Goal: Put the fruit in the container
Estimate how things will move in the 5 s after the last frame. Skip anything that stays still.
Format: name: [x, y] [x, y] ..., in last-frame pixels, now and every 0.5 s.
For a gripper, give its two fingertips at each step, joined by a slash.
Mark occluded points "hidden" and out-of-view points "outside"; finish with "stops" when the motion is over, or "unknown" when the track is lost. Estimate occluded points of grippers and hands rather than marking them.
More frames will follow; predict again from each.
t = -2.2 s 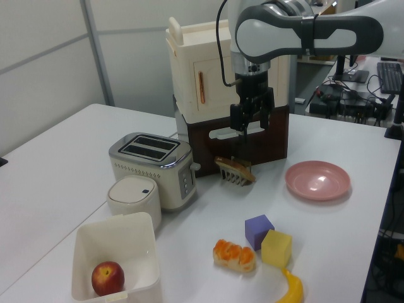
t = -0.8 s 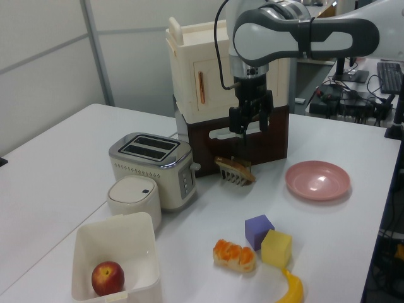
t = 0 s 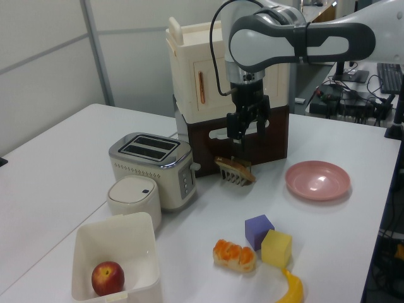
gripper: [261, 137]/[242, 151] [266, 155]/[252, 172] [277, 196]/[280, 216] [266, 221]/[284, 240] [259, 256]/[281, 278] [262, 263]/[285, 287] [261, 260]/[283, 285] [276, 263]/[301, 289] [282, 276]/[309, 301] [278, 296]/outside [263, 292]/outside

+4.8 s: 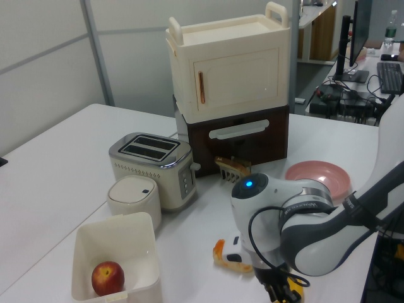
yellow banana: [287, 298] [287, 298] [287, 298] [287, 298] [287, 298] [261, 293] [206, 255] [162, 240] [139, 254] [132, 273] [129, 275]
gripper: [276, 300]/outside [238, 262]/[248, 276] [250, 267]/[268, 291] [272, 289]/outside [275, 301]/outside [266, 301]/outside [207, 254]/[209, 265] [154, 239]/[147, 249] [139, 229]/[121, 237] [150, 209]/[115, 221] [216, 174]/[191, 194]

